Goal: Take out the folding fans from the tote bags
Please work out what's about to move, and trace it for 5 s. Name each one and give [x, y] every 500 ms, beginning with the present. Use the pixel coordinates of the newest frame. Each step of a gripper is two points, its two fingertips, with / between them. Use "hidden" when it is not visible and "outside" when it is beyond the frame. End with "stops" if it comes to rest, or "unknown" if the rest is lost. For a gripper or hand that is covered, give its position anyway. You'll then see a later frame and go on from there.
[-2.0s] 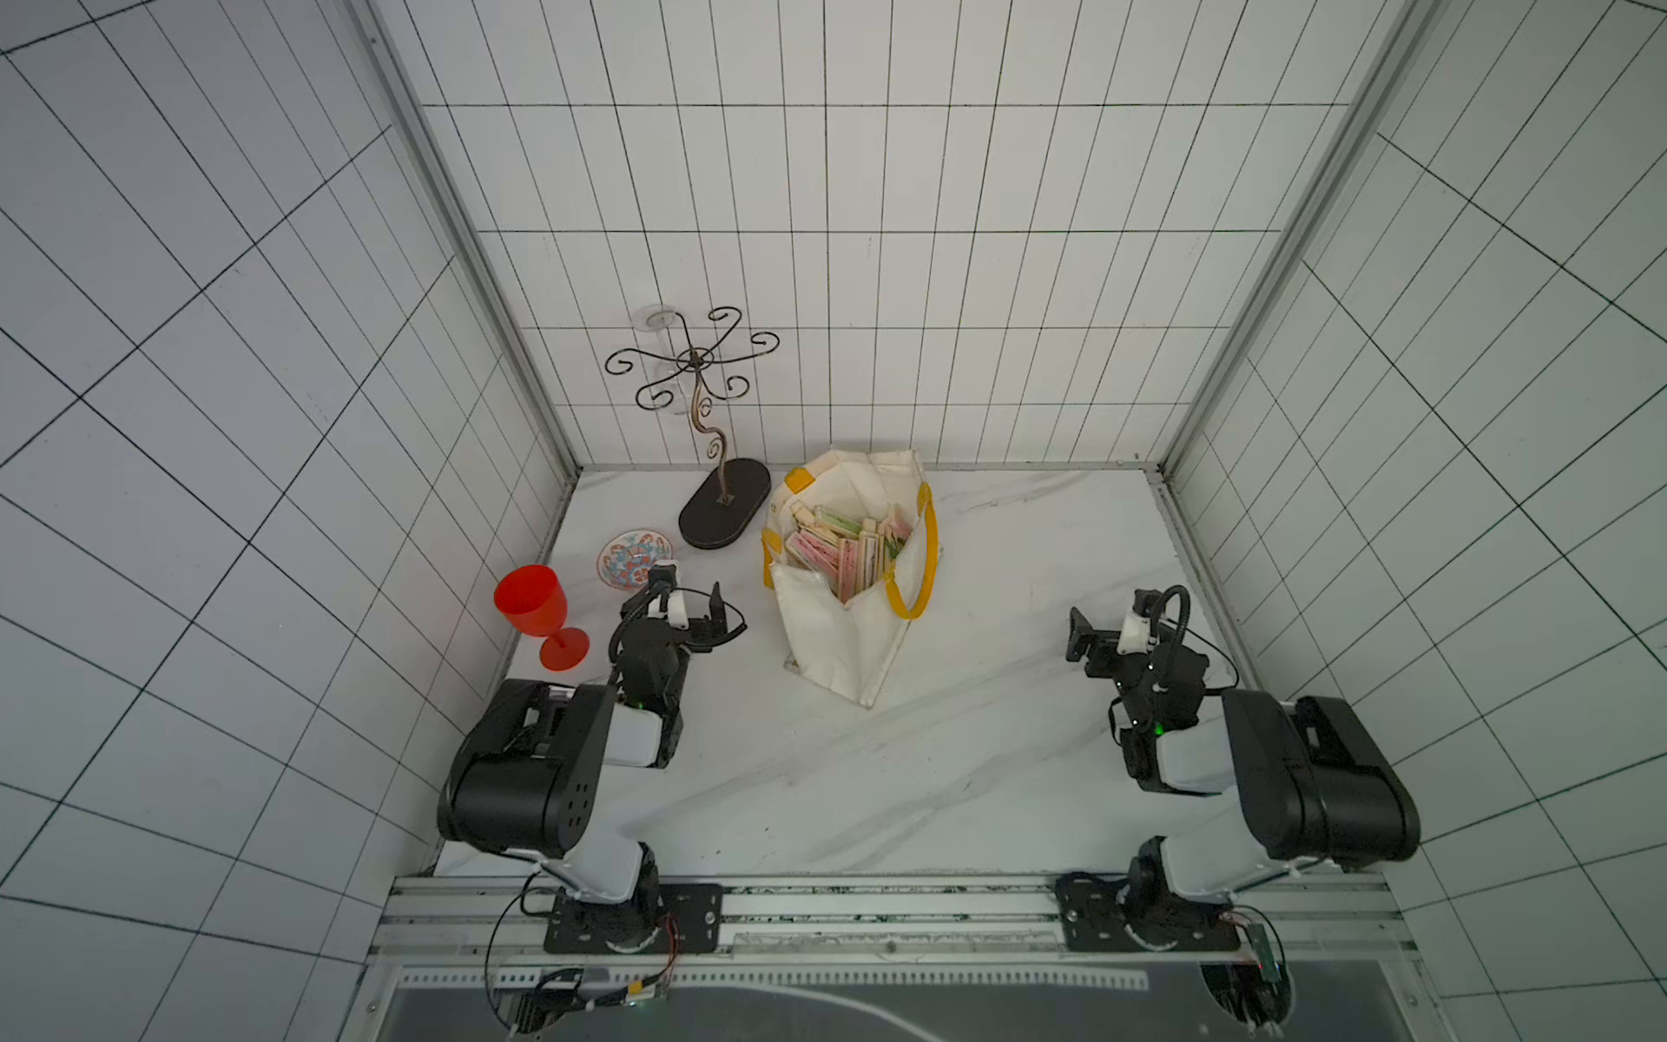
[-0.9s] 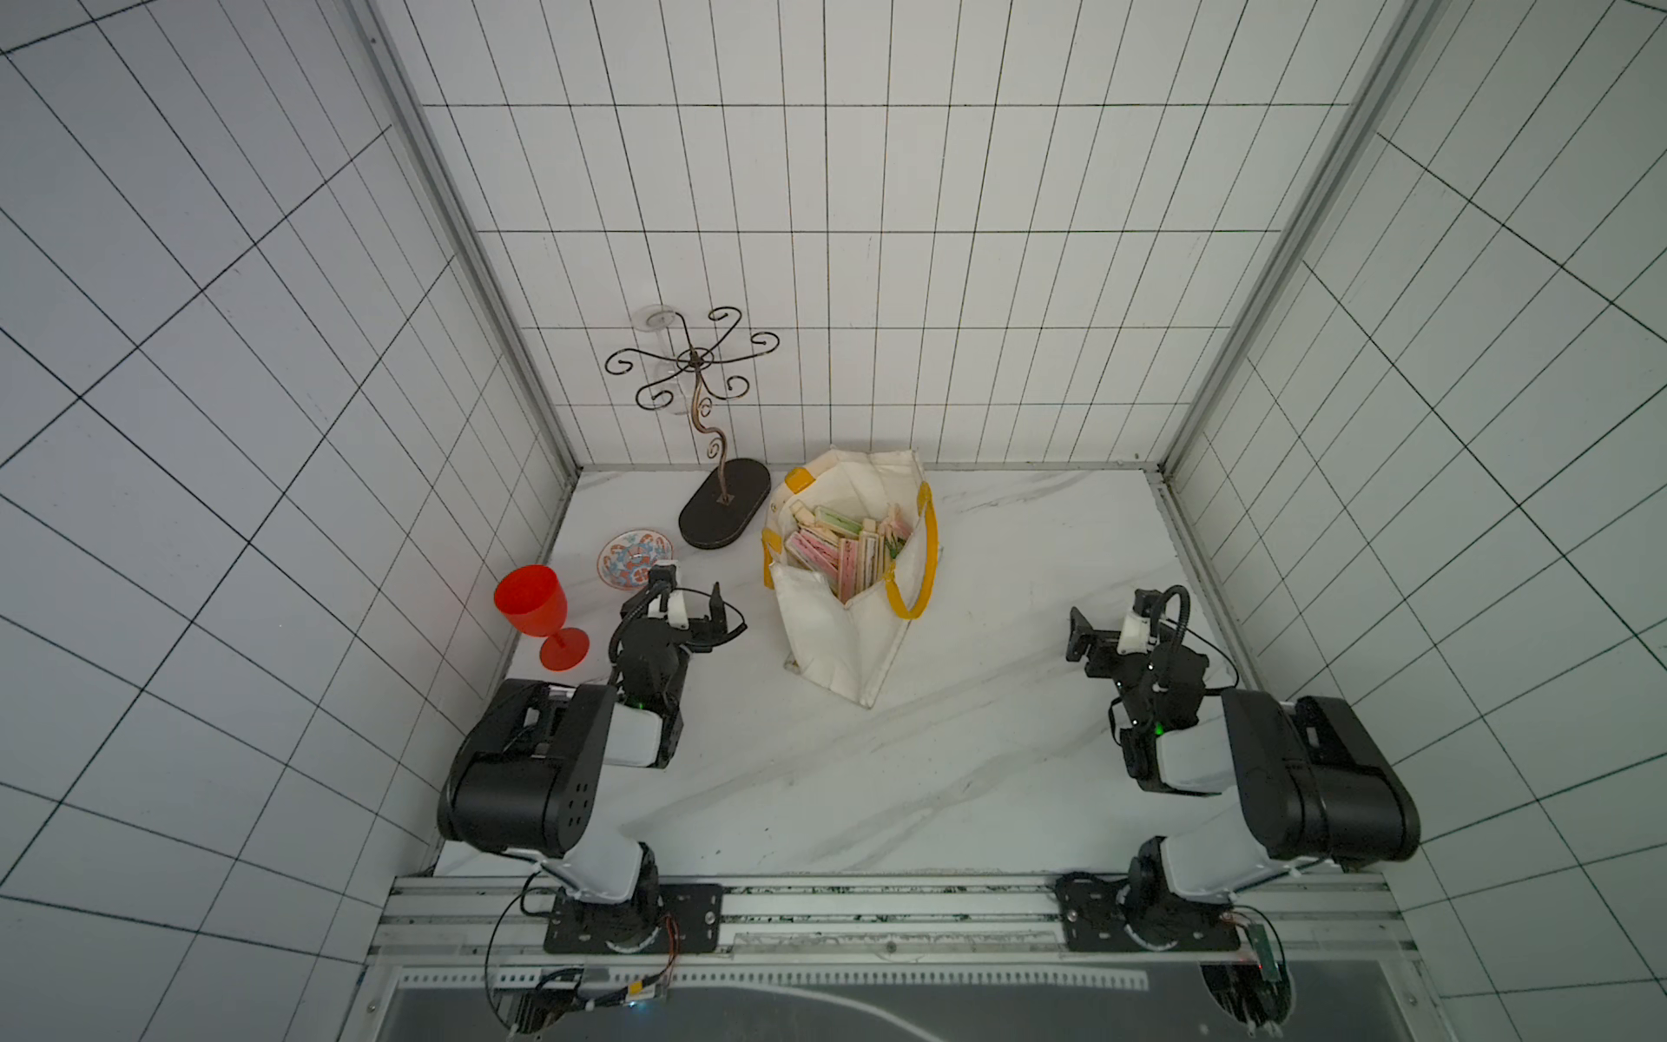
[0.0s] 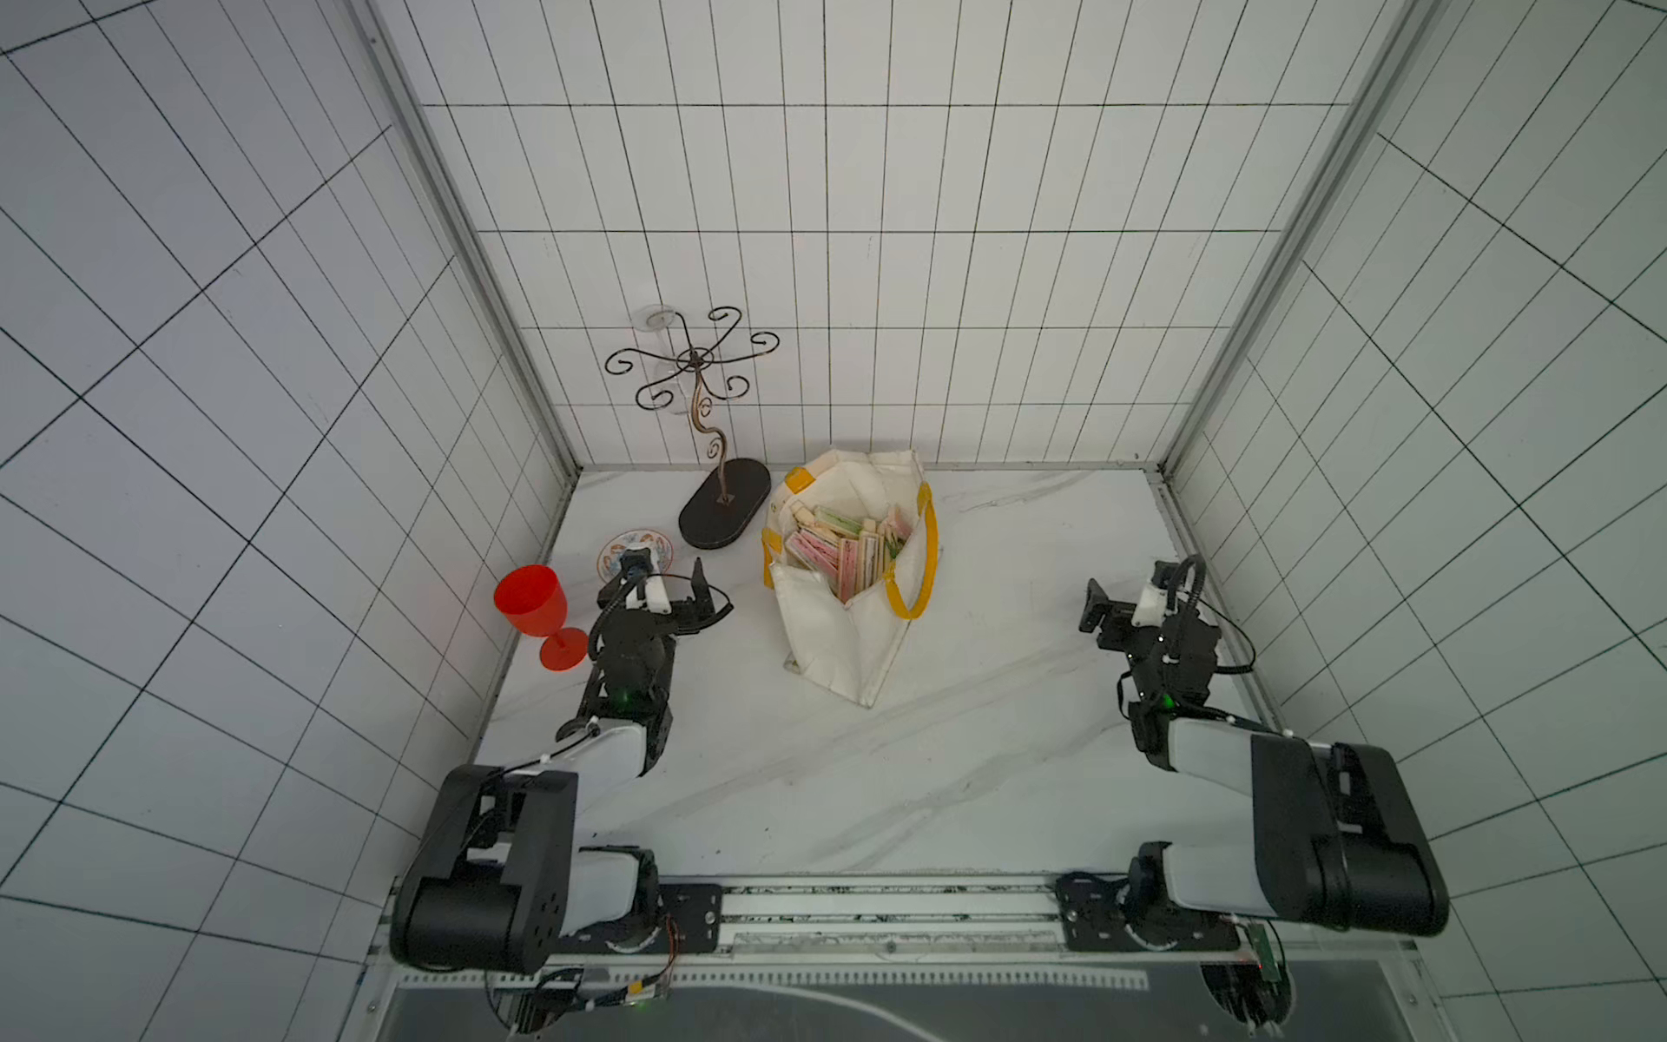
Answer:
cream tote bag with yellow handles: [852, 573] [852, 573] [852, 573] [852, 573] [848, 573] [847, 573] [850, 577] [857, 585] [865, 594] [867, 605] [869, 609]
folding fan with green tassel: [849, 531] [849, 531] [849, 531] [849, 531] [842, 531] [832, 532] [833, 541] [853, 557] [873, 573] [879, 593] [887, 603]
left gripper: [620, 560]/[698, 557] [617, 503]/[685, 490] [708, 482]/[747, 503] [763, 513]/[776, 539] [778, 522]/[782, 542] [786, 523]/[788, 536] [795, 525]/[795, 535] [809, 535]/[809, 545] [823, 544]/[823, 555] [825, 560]/[825, 570] [828, 563]/[828, 573]
right gripper: [1091, 578]/[1164, 573] [1117, 547]/[1185, 555] [1133, 550]/[1196, 563] [1133, 552]/[1196, 563] [1127, 556]/[1191, 565] [1120, 554]/[1186, 562] [1095, 551]/[1153, 561] [1040, 556]/[1078, 570] [985, 560]/[1003, 578] [972, 567]/[990, 585] [946, 597]/[973, 609]

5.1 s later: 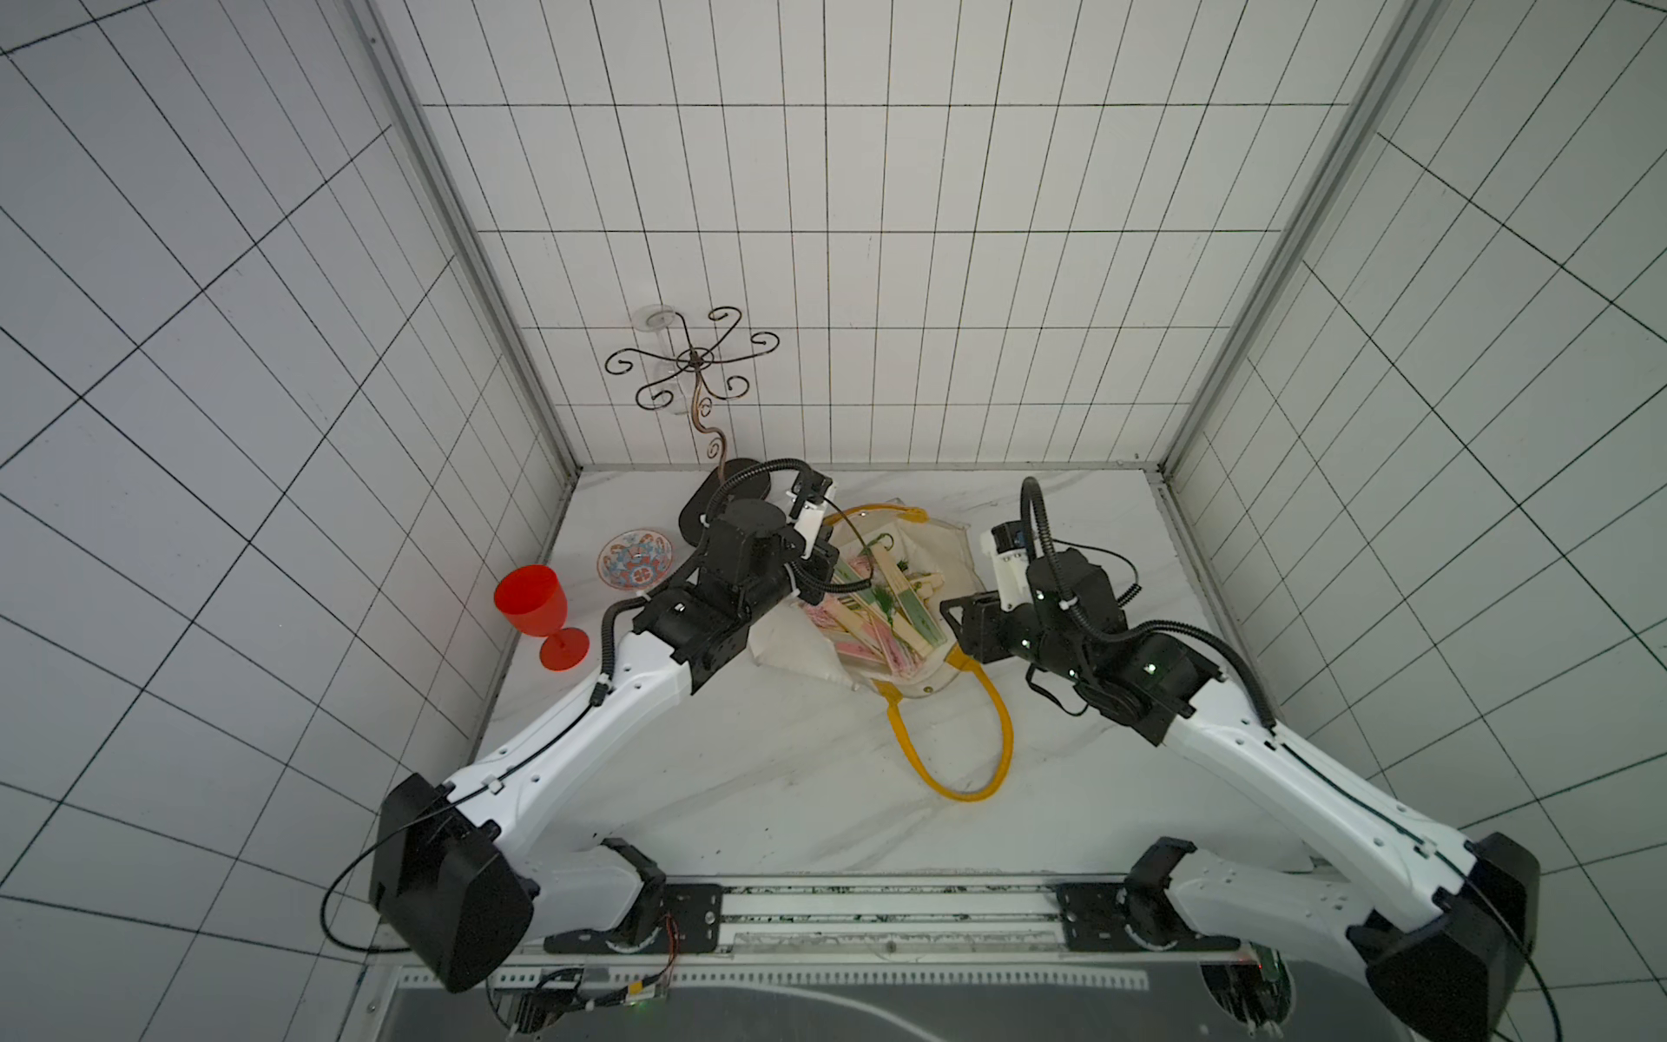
right gripper: [940, 604]/[969, 615] [909, 638]/[938, 628] [906, 641]/[933, 625] [899, 640]/[925, 622] [895, 636]/[919, 620] [894, 632]/[914, 619] [895, 628]/[914, 617] [896, 625]/[914, 615] [911, 612]/[932, 617] [904, 628]/[922, 623] [899, 649]/[914, 625]

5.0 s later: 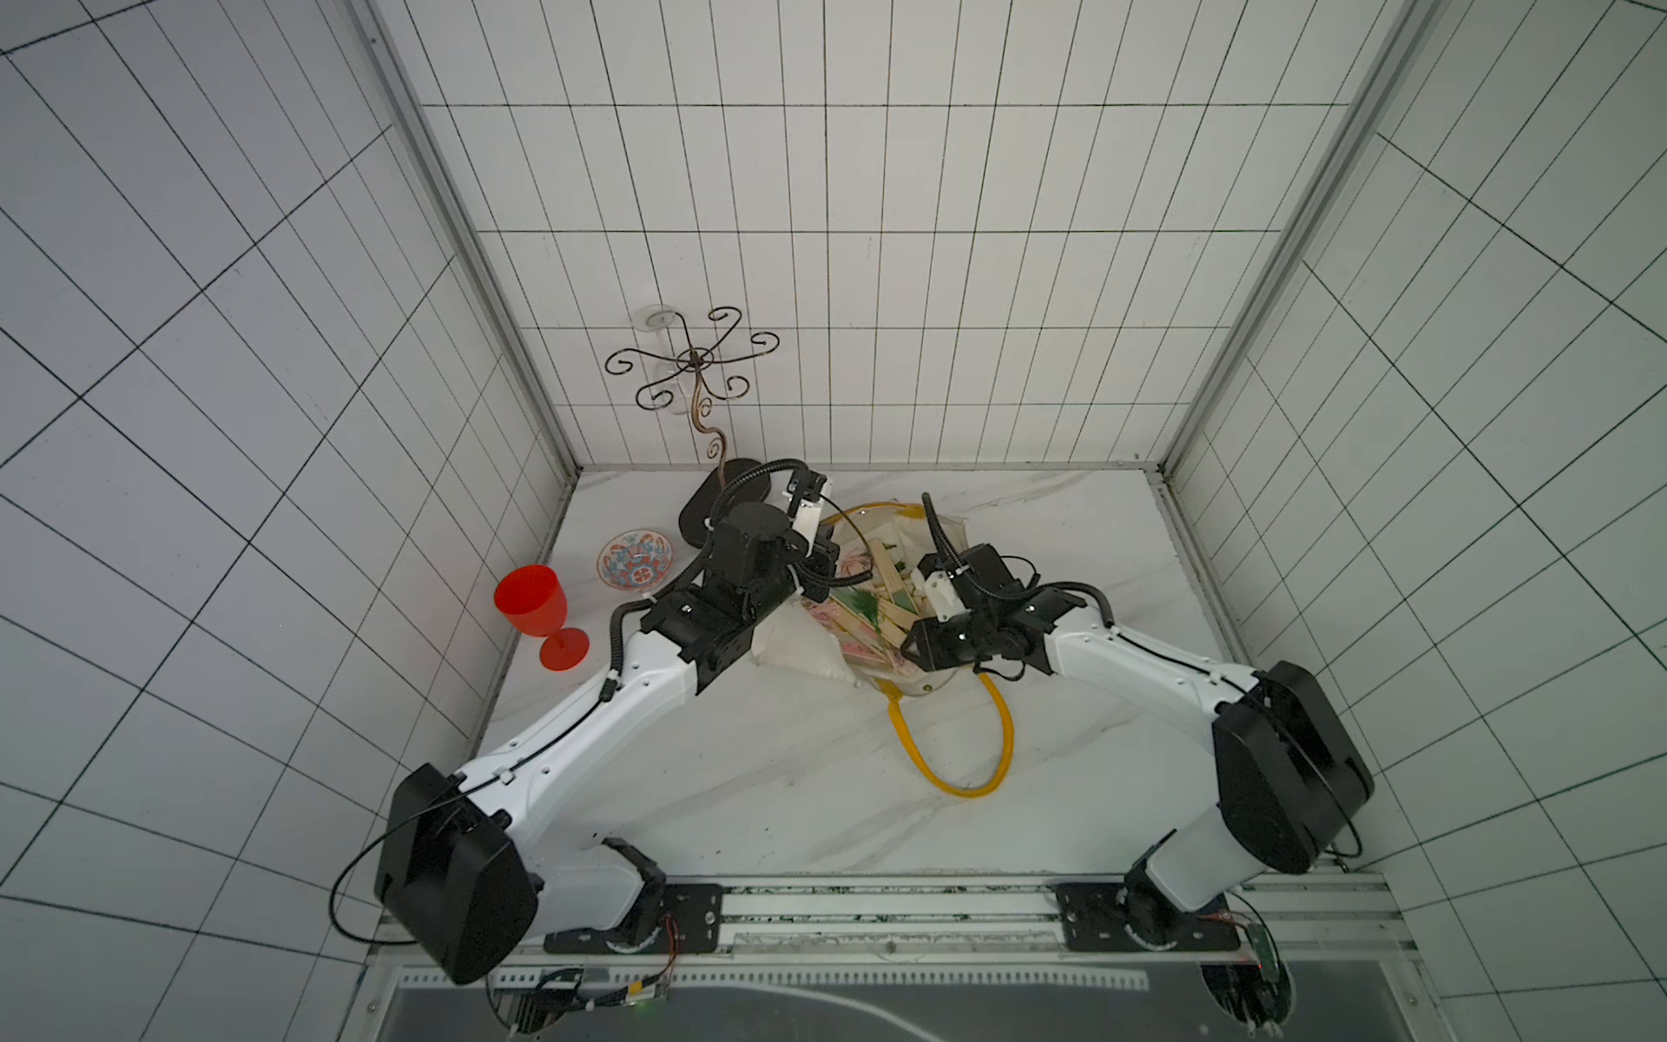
cream tote bag with yellow handles: [870, 610] [870, 610] [870, 610] [870, 610] [870, 610] [870, 610] [868, 607] [854, 595] [822, 577] stops
folding fan with green tassel: [870, 610] [870, 610] [870, 610] [870, 610] [869, 609] [864, 604] [867, 588] [895, 572] [935, 563] [988, 554] [1049, 551]
folding fan with pink tassel: [886, 570] [886, 570] [886, 570] [886, 570] [886, 570] [885, 570] [880, 572] [861, 588] [832, 582] stops
left gripper: [831, 560]/[831, 570] [831, 560]/[831, 570] [831, 560]/[831, 570] [831, 560]/[831, 570] [831, 560]/[831, 570] [831, 560]/[831, 570] [826, 556]/[826, 567] [798, 538]/[798, 549] [760, 523]/[760, 534] stops
right gripper: [899, 649]/[914, 625] [899, 626]/[914, 605] [898, 629]/[914, 611] [895, 635]/[911, 617] [893, 643]/[904, 630] [892, 641]/[897, 636] [903, 631]/[907, 626] [937, 621]/[939, 616] [973, 613]/[975, 608] [1021, 606]/[1023, 601] [1073, 602]/[1076, 594]

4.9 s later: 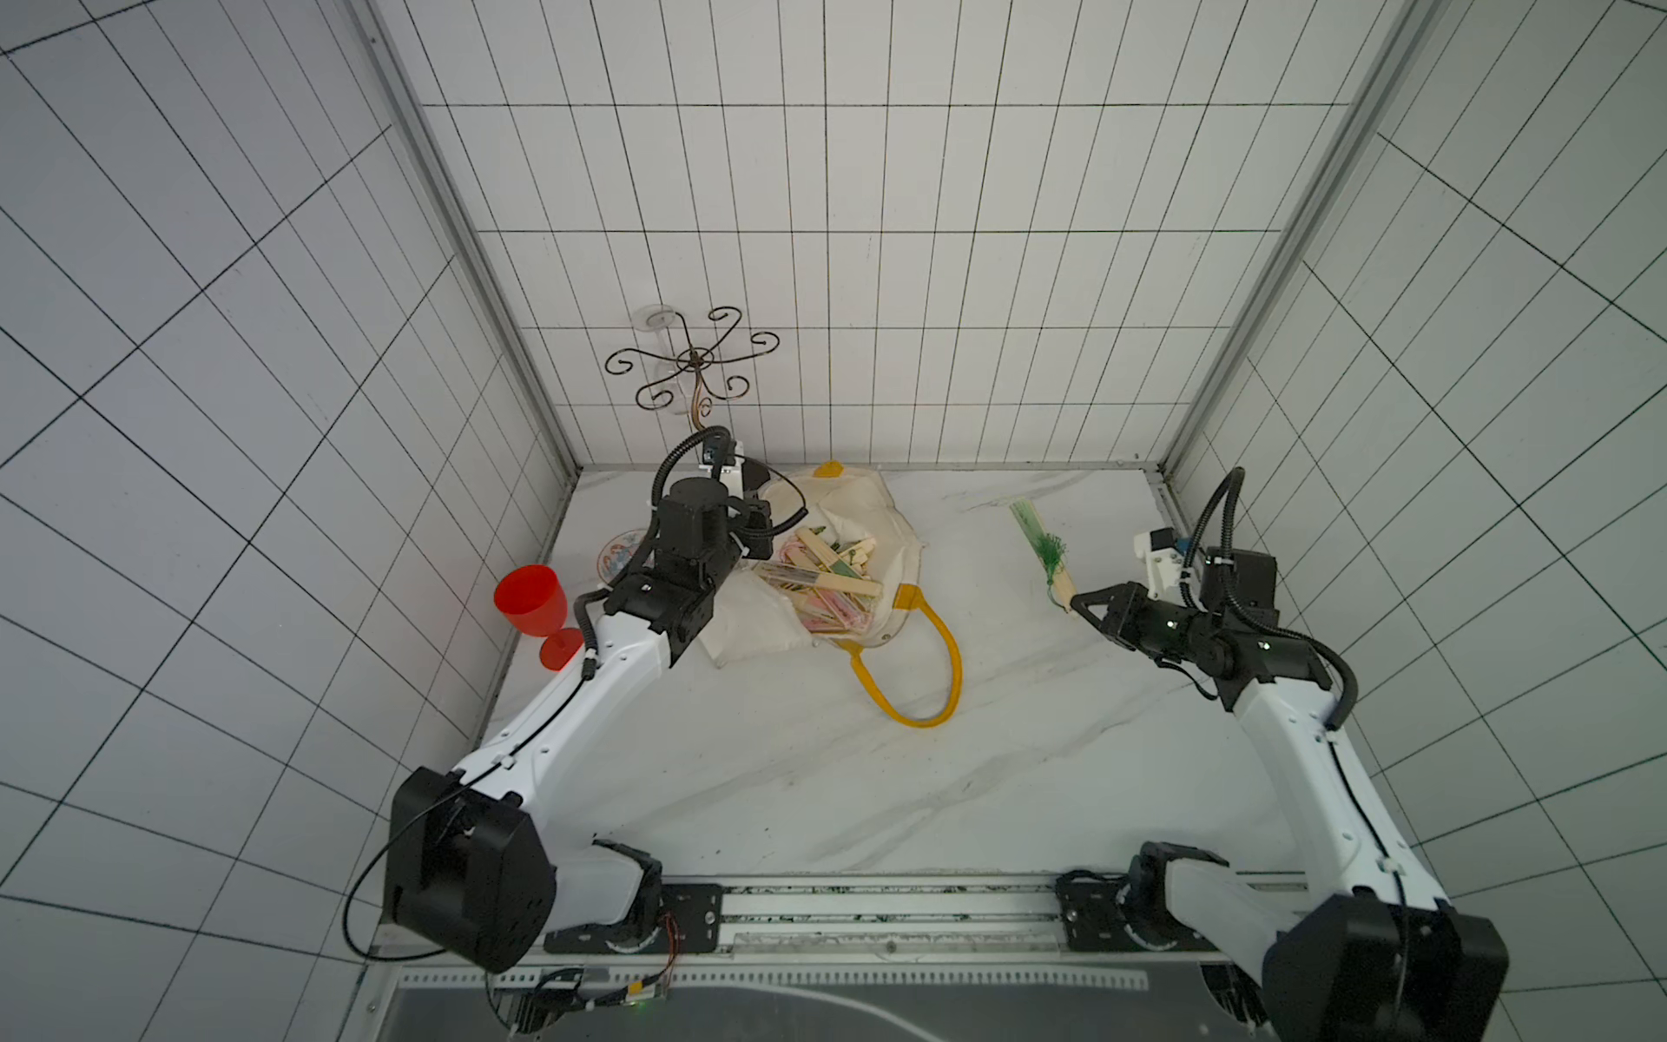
left gripper: [766, 524]/[766, 534] [774, 531]/[774, 542] [782, 542]/[782, 553] [792, 557]/[792, 567] [796, 562]/[796, 572] stops
right gripper: [1071, 604]/[1073, 597] [1081, 591]/[1086, 586] [1038, 613]/[1045, 606] [1041, 619]/[1055, 603] [1008, 599]/[1022, 584] [939, 622]/[953, 606] [886, 644]/[902, 627] [865, 616]/[883, 601] [854, 613]/[873, 597] stops

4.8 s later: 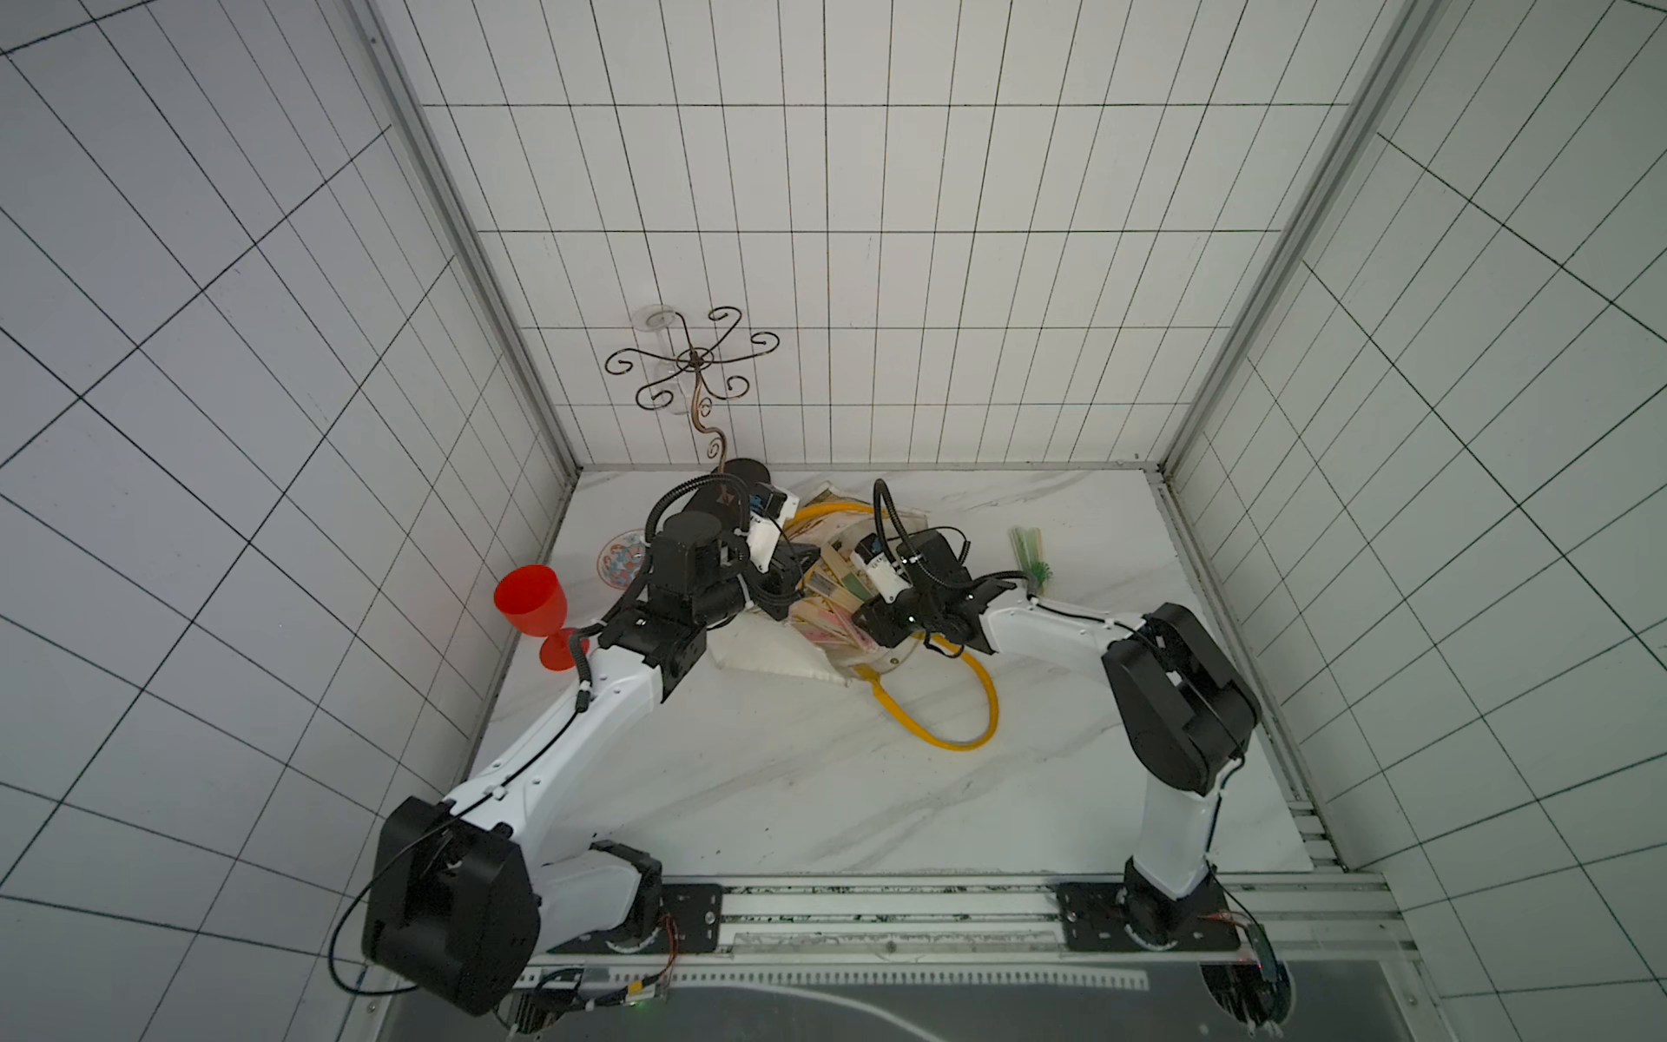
folding fan with pink tassel: [844, 589] [844, 589] [844, 589] [845, 581] [856, 575] [875, 574] [898, 577] [1008, 564] [1099, 568] [1119, 577] [1115, 584]
right gripper: [852, 615]/[870, 599] [855, 620]/[868, 608] [857, 623]/[865, 614] [857, 616]/[865, 610] [870, 616]/[878, 611] [896, 626]/[904, 621] [918, 636]/[926, 629] [1011, 614]/[1018, 610] [1088, 598]/[1097, 596] [1106, 595]/[1117, 593] [1104, 597]/[1117, 597]

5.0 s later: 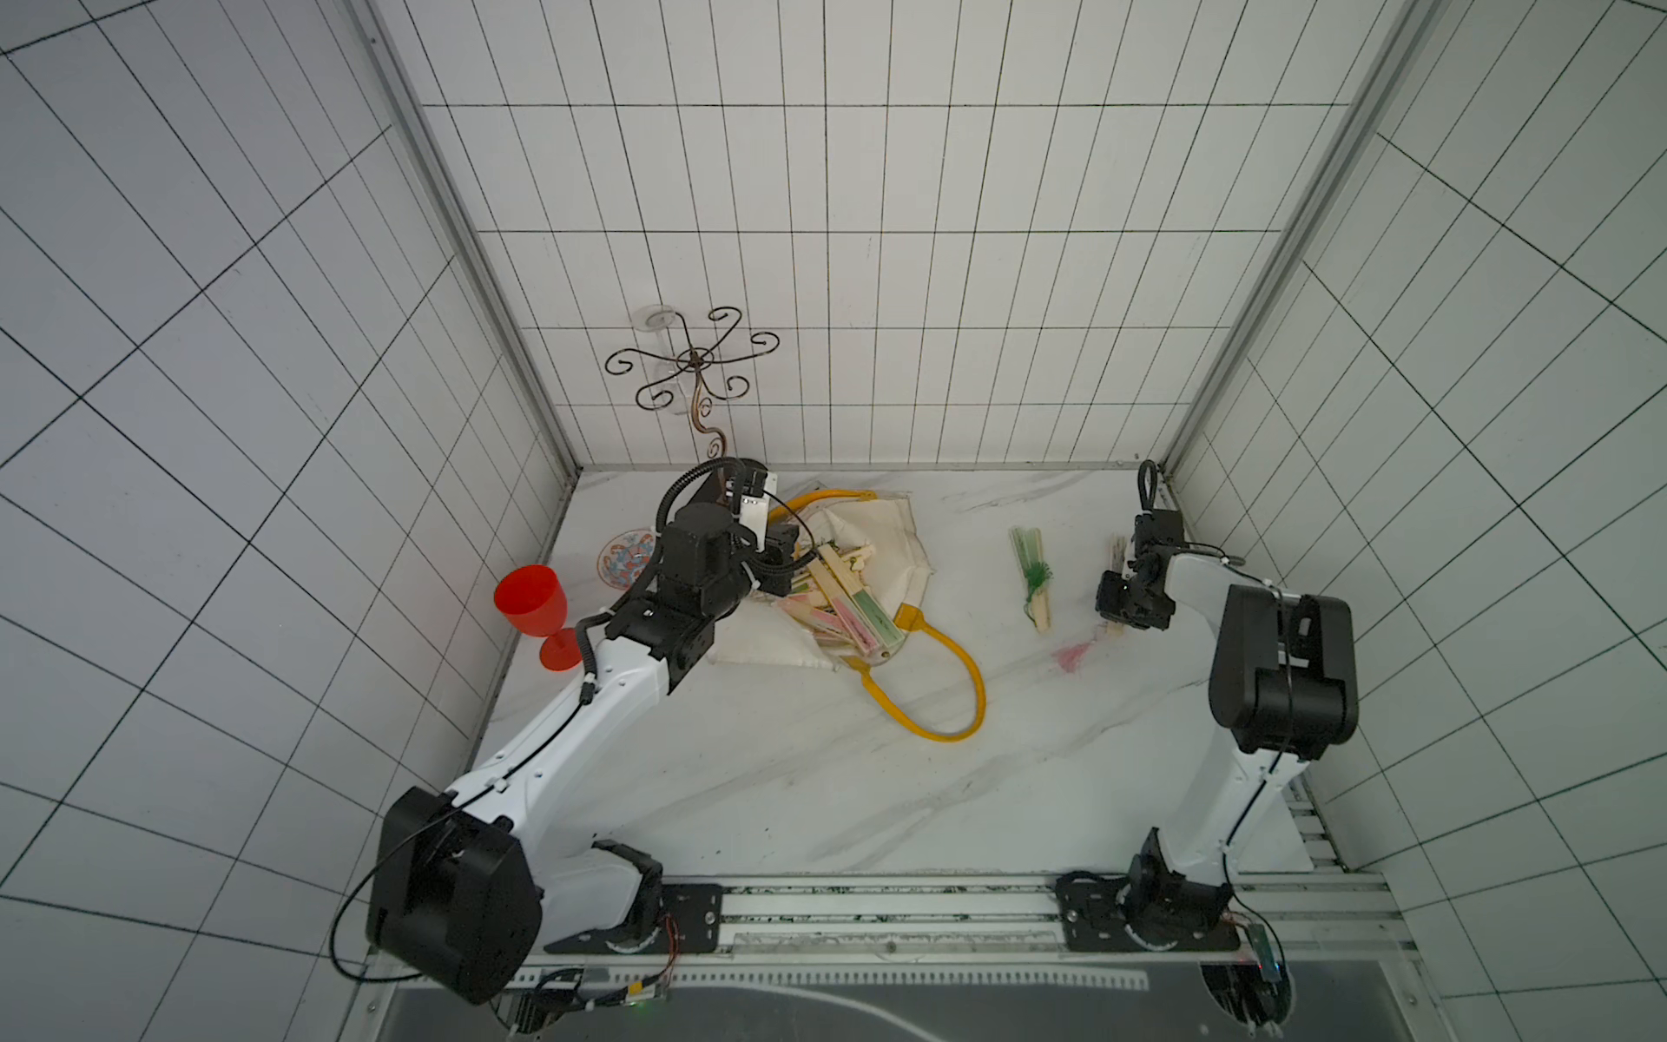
right gripper: [1104, 597]/[1117, 597] [1099, 591]/[1120, 591] [1055, 573]/[1073, 563] [1039, 589]/[1057, 572] [1027, 592]/[1044, 579] [1022, 584]/[1036, 579] [1034, 582]/[1048, 578] [1054, 585]/[1068, 576] [1052, 591]/[1068, 580] [991, 607]/[1008, 595] [930, 624]/[948, 611]

